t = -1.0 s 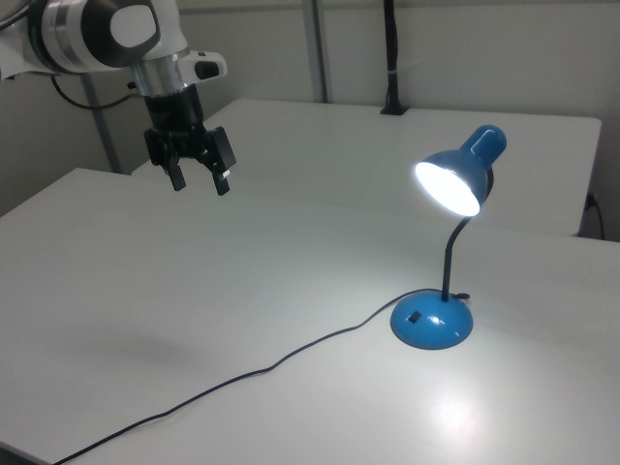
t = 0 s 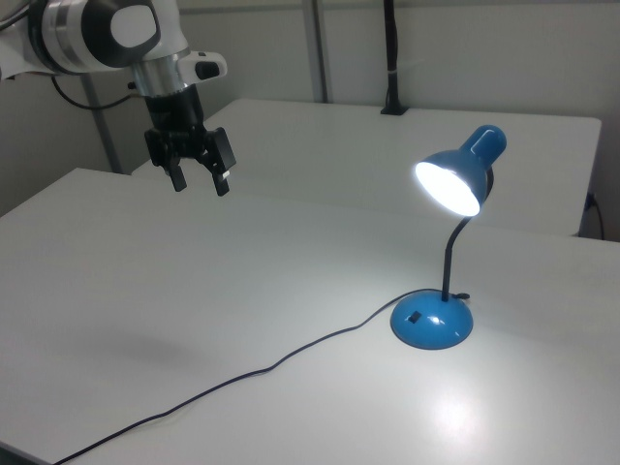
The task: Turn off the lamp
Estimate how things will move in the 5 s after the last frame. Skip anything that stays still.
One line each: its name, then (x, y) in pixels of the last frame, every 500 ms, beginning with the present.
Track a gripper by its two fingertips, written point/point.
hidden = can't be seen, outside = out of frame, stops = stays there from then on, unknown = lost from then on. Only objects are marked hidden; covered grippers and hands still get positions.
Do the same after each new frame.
gripper: (224, 194)/(185, 190) (215, 199)/(199, 198) (207, 199)/(207, 199) (207, 199)/(207, 199) (207, 199)/(207, 199) (207, 200)/(207, 200) (219, 203)/(218, 203) (244, 215)/(244, 215) (281, 238)/(281, 238) (327, 278)/(327, 278) (381, 313)/(381, 312)

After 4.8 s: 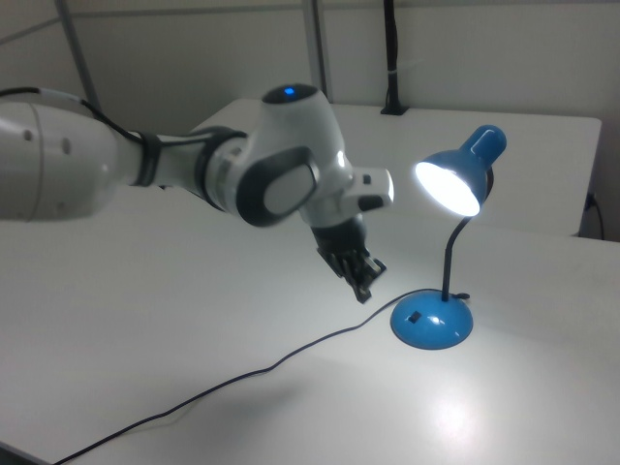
gripper: (366, 299)/(366, 299) (405, 322)/(405, 321) (416, 325)/(416, 324) (413, 322)/(413, 322) (416, 322)/(416, 322) (415, 318)/(414, 317) (415, 318)/(414, 318) (413, 322)/(412, 322) (400, 341)/(400, 341) (327, 279)/(327, 279) (232, 219)/(231, 219)

